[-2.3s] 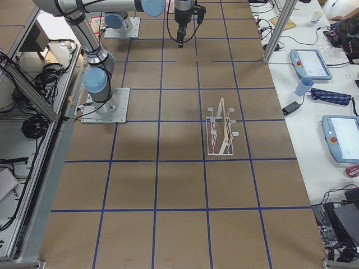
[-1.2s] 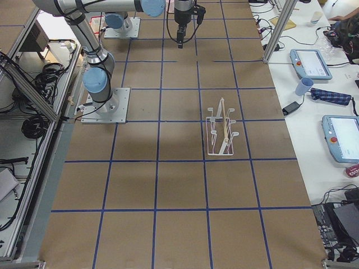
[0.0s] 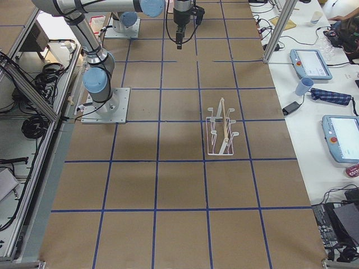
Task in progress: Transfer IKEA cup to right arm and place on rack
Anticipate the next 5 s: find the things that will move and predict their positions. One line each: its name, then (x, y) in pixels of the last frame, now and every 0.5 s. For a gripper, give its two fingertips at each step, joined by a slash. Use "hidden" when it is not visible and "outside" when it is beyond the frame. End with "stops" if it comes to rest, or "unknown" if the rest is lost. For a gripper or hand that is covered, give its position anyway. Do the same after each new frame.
robot's right gripper: (182, 38)/(179, 49) (183, 37)/(180, 48) (184, 32)/(180, 45) (185, 28)/(182, 41) (188, 18)/(185, 33) (190, 8)/(187, 24) outside/(191, 18) outside/(190, 9) outside/(188, 3) outside outside

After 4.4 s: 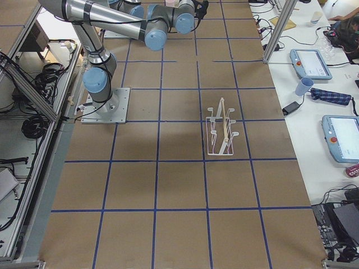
robot's right gripper: outside outside outside outside/(188, 0) outside outside outside outside outside outside outside

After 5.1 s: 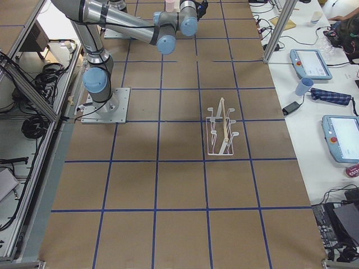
white IKEA cup: hidden hidden hidden hidden (193, 43) (193, 52) (193, 67) (196, 79) (201, 89) (206, 99) (208, 104)
robot's right gripper: outside outside outside outside/(198, 11) (200, 24)/(195, 36) (190, 45)/(187, 54) (192, 59)/(192, 67) (198, 77)/(199, 86) (204, 90)/(206, 99) (209, 95)/(211, 104) (210, 97)/(212, 106)

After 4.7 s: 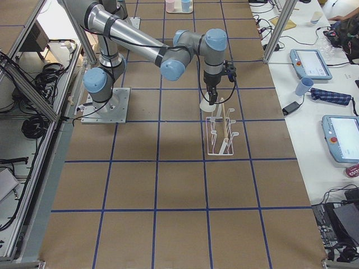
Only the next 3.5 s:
white IKEA cup: (208, 103) (209, 105) (209, 107) (209, 110) (209, 112) stops
robot's right gripper: (209, 95)/(211, 105) (210, 97)/(212, 107) (211, 100)/(212, 110) (210, 104)/(212, 114) (210, 105)/(212, 115) (210, 101)/(213, 115) (202, 78)/(203, 92) (191, 46)/(191, 59)

